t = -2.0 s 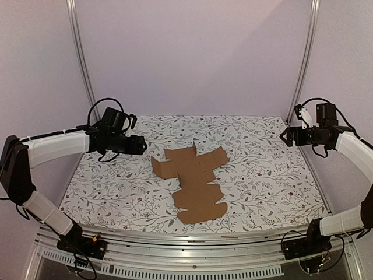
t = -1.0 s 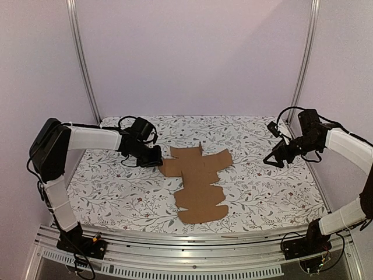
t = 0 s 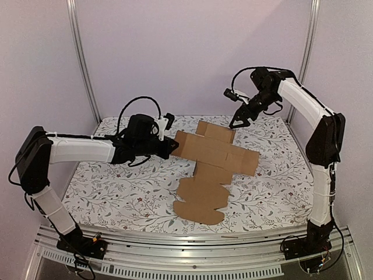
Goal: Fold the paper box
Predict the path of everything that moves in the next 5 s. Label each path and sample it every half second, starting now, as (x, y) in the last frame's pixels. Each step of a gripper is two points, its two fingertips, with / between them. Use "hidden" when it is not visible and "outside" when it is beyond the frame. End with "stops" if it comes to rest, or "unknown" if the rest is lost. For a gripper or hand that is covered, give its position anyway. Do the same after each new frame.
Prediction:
brown cardboard box blank: (210, 171) (211, 169) (210, 176) (208, 175) (213, 175) (213, 185) (214, 184) (216, 180) (213, 180) (209, 183) (208, 180)
robot's left gripper: (178, 145)/(178, 145) (181, 141)/(182, 141) (182, 146)/(182, 146) (178, 141)/(184, 146) (145, 129)/(156, 130) (170, 148)/(176, 149) (186, 155)/(190, 157) (173, 154)/(181, 154) (169, 159)/(178, 161) (179, 160)/(188, 162) (183, 161)/(190, 163)
robot's right gripper: (230, 127)/(236, 120) (225, 135)/(227, 130) (226, 144)/(227, 143) (224, 140)/(224, 140) (225, 138)/(225, 138) (217, 145)/(217, 145) (216, 141)/(216, 140) (215, 143)/(215, 142) (213, 144)/(213, 143) (214, 147)/(214, 147) (215, 149)/(215, 149)

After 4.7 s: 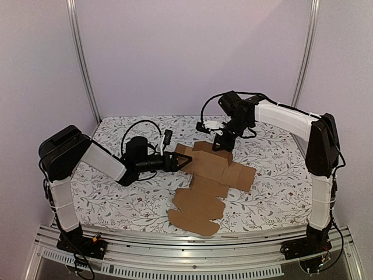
brown cardboard box blank: (208, 185) (208, 177) (208, 172) (208, 177) (208, 181) (209, 183) (212, 185) (216, 189) (220, 190) (223, 189) (223, 188)
robot's left gripper: (185, 158)/(192, 160) (175, 163)/(182, 165) (155, 151)/(163, 152) (153, 151)/(162, 153) (155, 159)/(163, 161) (164, 165)/(169, 167) (179, 165)/(184, 169) (182, 172)/(185, 176) (184, 173)/(187, 176) (187, 175)/(187, 175) (188, 172)/(188, 172)
robot's right gripper: (214, 149)/(214, 149) (216, 154)/(216, 154) (202, 126)/(202, 126) (199, 148)/(199, 147) (201, 153)/(201, 153) (204, 153)/(204, 153) (204, 156)/(204, 155) (207, 162)/(207, 162) (206, 161)/(206, 160) (208, 161)/(208, 160) (204, 167)/(202, 149)

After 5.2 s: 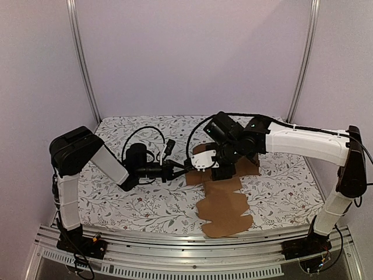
brown cardboard box blank: (223, 187) (221, 187) (222, 188) (228, 197) (228, 197) (227, 197) (217, 198) (206, 200) (202, 199) (200, 198) (199, 197)
robot's left gripper: (188, 170)/(188, 170) (189, 167)/(189, 168) (188, 166)/(189, 168) (176, 156)/(189, 161) (184, 177)/(205, 175) (181, 183)/(192, 183) (183, 168)/(183, 168) (187, 160)/(187, 160) (189, 163)/(189, 163) (203, 164)/(203, 164) (208, 170)/(213, 171)
robot's right gripper: (213, 177)/(209, 158) (230, 148)/(229, 131) (219, 155)/(219, 151) (224, 159)/(225, 157) (228, 175)/(230, 170) (227, 176)/(230, 171) (224, 174)/(226, 170) (214, 180)/(214, 180) (215, 187)/(215, 187) stops

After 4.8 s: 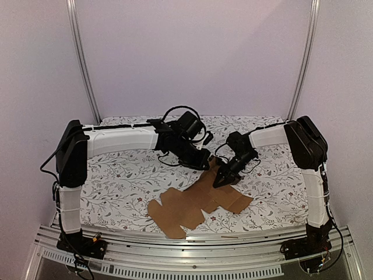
brown cardboard box blank: (199, 198) (199, 197) (198, 196) (200, 198) (205, 202) (216, 203) (232, 202) (234, 201) (237, 202) (241, 202) (241, 202)
robot's left gripper: (209, 169)/(209, 169) (180, 145)/(189, 148) (169, 156)/(174, 155) (194, 169)/(197, 168) (196, 179)/(201, 180) (198, 183)/(204, 183) (201, 185)/(205, 186) (207, 180)/(211, 182) (222, 178)/(227, 181) (230, 180)/(235, 185) (227, 182)/(233, 187)
robot's right gripper: (215, 186)/(216, 186) (216, 186)/(216, 186) (216, 186)/(216, 186) (215, 187)/(216, 187) (215, 187)/(215, 187) (221, 184)/(224, 185) (238, 184)/(242, 182) (254, 186)/(255, 185) (254, 186)/(254, 186) (253, 183)/(253, 183) (252, 183)/(252, 183)

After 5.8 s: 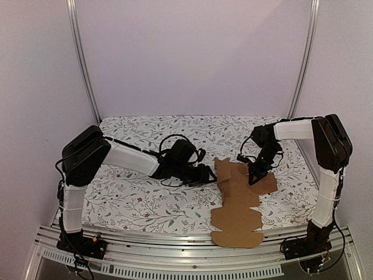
brown cardboard box blank: (240, 202) (239, 203) (245, 201) (251, 199) (251, 199) (251, 199) (251, 205) stops
robot's left gripper: (207, 182)/(216, 180) (219, 178)/(226, 177) (220, 183)/(226, 183) (222, 182)/(227, 183) (219, 182)/(224, 183) (220, 183)/(224, 184) (225, 183)/(229, 185) (231, 181)/(234, 182) (233, 186)/(236, 187) stops
robot's right gripper: (250, 184)/(251, 184) (249, 184)/(250, 184) (250, 185)/(251, 184) (256, 163)/(260, 161) (281, 168)/(288, 165) (280, 179)/(286, 178) (279, 180)/(279, 180) (279, 180)/(279, 180) (278, 180)/(279, 180) (279, 180)/(279, 180) (278, 177)/(281, 178)

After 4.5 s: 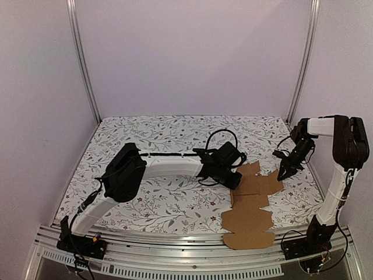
brown cardboard box blank: (249, 205) (249, 205) (250, 204) (249, 204) (249, 204) (248, 204) (243, 203) (244, 202) (245, 201) stops
robot's left gripper: (235, 184)/(237, 185) (235, 185)/(236, 186) (229, 180)/(235, 185) (194, 168)/(206, 169) (206, 175)/(216, 173) (216, 173)/(219, 172) (226, 162)/(227, 162) (234, 155)/(234, 155) (234, 154)/(234, 154) (232, 156)/(232, 156) (232, 153)/(232, 153)
robot's right gripper: (279, 180)/(279, 180) (278, 175)/(282, 176) (264, 149)/(269, 148) (248, 161)/(253, 160) (248, 167)/(253, 167) (249, 167)/(254, 167) (258, 144)/(263, 139) (252, 149)/(255, 143) (248, 147)/(249, 142) (247, 149)/(248, 143) (248, 151)/(248, 147)

